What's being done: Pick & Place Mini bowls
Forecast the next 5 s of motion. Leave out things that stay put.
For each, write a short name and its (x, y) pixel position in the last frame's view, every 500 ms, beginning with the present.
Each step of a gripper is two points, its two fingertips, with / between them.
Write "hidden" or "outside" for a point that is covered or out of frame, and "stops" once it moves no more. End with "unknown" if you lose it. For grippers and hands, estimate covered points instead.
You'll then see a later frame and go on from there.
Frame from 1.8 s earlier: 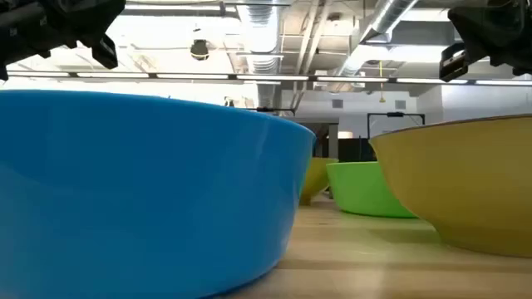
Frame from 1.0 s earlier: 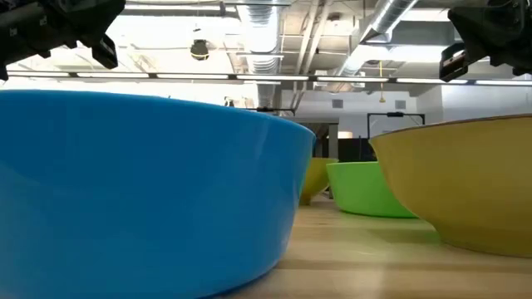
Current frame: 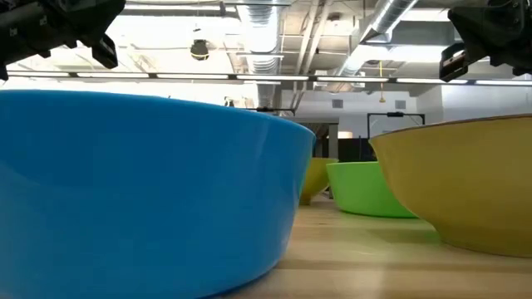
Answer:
robot's left gripper: (126, 1)/outside (125, 1)/outside (125, 0)/outside outside outside outside (133, 12)/(131, 9) (153, 19)/(145, 6) (156, 52)/(149, 40) (111, 109)/(98, 96) (99, 160)/(87, 153)
robot's right gripper: (452, 16)/(452, 16) (452, 16)/(452, 16) (452, 16)/(452, 16) (452, 16)/(452, 16) (452, 16)/(452, 16) (452, 16)/(452, 16) (429, 26)/(429, 27) (420, 22)/(412, 32) (378, 23)/(372, 35) (355, 43)/(352, 52) (355, 43)/(352, 52)

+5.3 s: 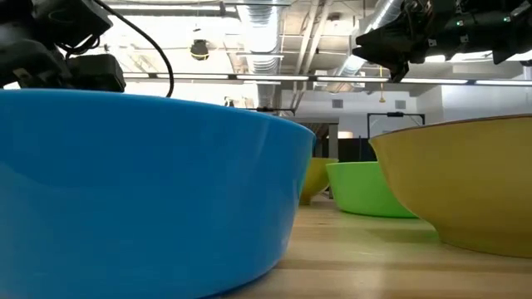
green mini bowl: hidden hidden hidden hidden (158, 78) (183, 68) (194, 74) (196, 83) (199, 96) (202, 110) (206, 110)
robot's left gripper: (103, 164)/(92, 158) (95, 180)/(85, 177) (96, 178)/(95, 178) (118, 146)/(118, 146) (155, 69)/(154, 69) (193, 44)/(193, 44) (198, 64)/(198, 64) (199, 72)/(199, 72) (201, 95)/(201, 95) (202, 101)/(202, 101) (202, 100)/(202, 100)
robot's right gripper: (355, 43)/(352, 52) (355, 43)/(352, 52) (355, 43)/(352, 52) (355, 43)/(352, 52) (355, 43)/(352, 52) (355, 43)/(352, 52) (355, 43)/(352, 52) (354, 42)/(352, 51) (354, 33)/(351, 42) stops

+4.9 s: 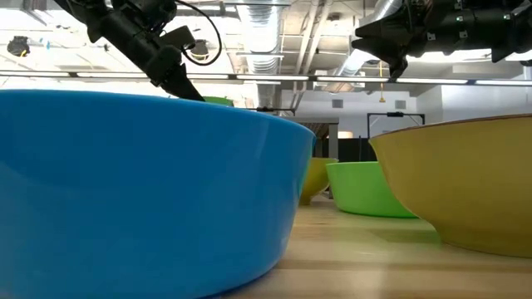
yellow mini bowl: (299, 179) (299, 179) (299, 179) (299, 179) (299, 179) (299, 179) (299, 179) (299, 179) (299, 179) (299, 179) (297, 168)
robot's left gripper: (202, 100)/(202, 100) (202, 94)/(202, 94) (185, 29)/(184, 22) outside outside (161, 18)/outside (157, 7)/outside (157, 15)/outside (155, 37)/(134, 15) (157, 32)/(135, 10) (157, 32)/(135, 9)
robot's right gripper: (354, 35)/(351, 44) (354, 35)/(351, 44) (349, 34)/(346, 43) (340, 34)/(337, 44) (341, 22)/(338, 33) (315, 31)/(312, 42) (277, 61)/(276, 71) (266, 99)/(266, 108) (282, 117)/(280, 125) (288, 155)/(288, 158) (291, 175)/(291, 175)

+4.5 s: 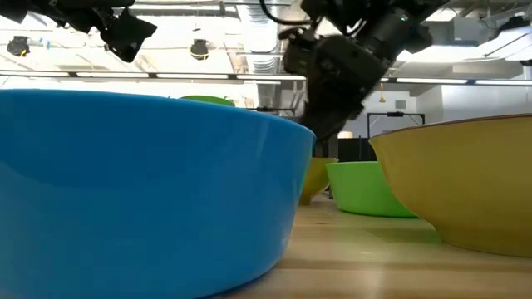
green mini bowl: (207, 110) (207, 110) (207, 110) (207, 110) (207, 110) (207, 110) (207, 110) (207, 110) (207, 110) (207, 110) (187, 110)
yellow mini bowl: (299, 179) (297, 168) (294, 156) (290, 141) (278, 108) (266, 75) (265, 81) (268, 91) (269, 98) (264, 103) (257, 105)
robot's right gripper: (288, 155)/(288, 158) (291, 175)/(291, 175) (284, 166)/(284, 167) (277, 120)/(277, 120) (248, 40)/(248, 40) (253, 51)/(253, 51) (258, 74)/(258, 74) (259, 83)/(259, 83) (265, 96)/(265, 96) (253, 94)/(253, 94) (249, 100)/(249, 100)

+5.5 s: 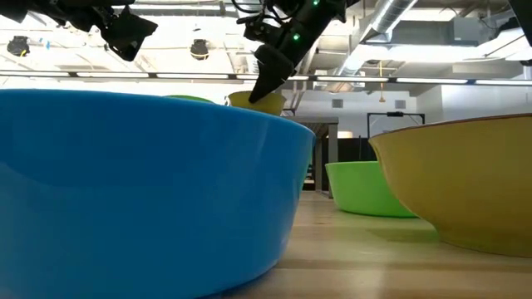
green mini bowl: (187, 110) (187, 110) (187, 110) (187, 110) (187, 110) (188, 110) (193, 110) (198, 110) stops
robot's left gripper: (157, 31)/(136, 8) (169, 43)/(161, 28) (146, 40)/(150, 38) (148, 53)/(148, 53) (156, 96)/(156, 96) (161, 109)/(161, 109) (165, 106)/(165, 106) (168, 103)/(168, 103) (169, 100)/(169, 100) (158, 52)/(158, 52) (154, 4)/(154, 4)
robot's right gripper: (250, 102)/(251, 101) (249, 100)/(252, 99) (235, 60)/(242, 57) (224, 30)/(231, 29) (224, 26)/(231, 25) (224, 26)/(231, 25) (224, 26)/(231, 25) (224, 26)/(230, 25) (212, 3)/(216, 12) (209, 70)/(211, 78) (201, 117)/(204, 122)

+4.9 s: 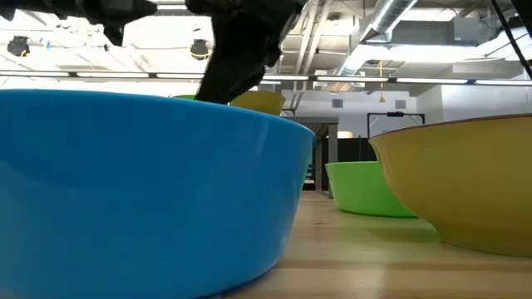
blue mini bowl: hidden hidden hidden hidden hidden (246, 58) (266, 57) (296, 66) (313, 83) (318, 96) (317, 102)
robot's left gripper: (156, 9)/(156, 9) (160, 11)/(156, 6) outside outside outside outside stops
robot's right gripper: (200, 110)/(204, 115) (199, 149)/(204, 150) (198, 181)/(202, 180) (202, 181)/(204, 181) (207, 163)/(207, 163) (223, 70)/(223, 71) (263, 33)/(263, 33) (292, 62)/(292, 62) (306, 82)/(306, 82) (310, 95)/(310, 95) (305, 102)/(305, 102)

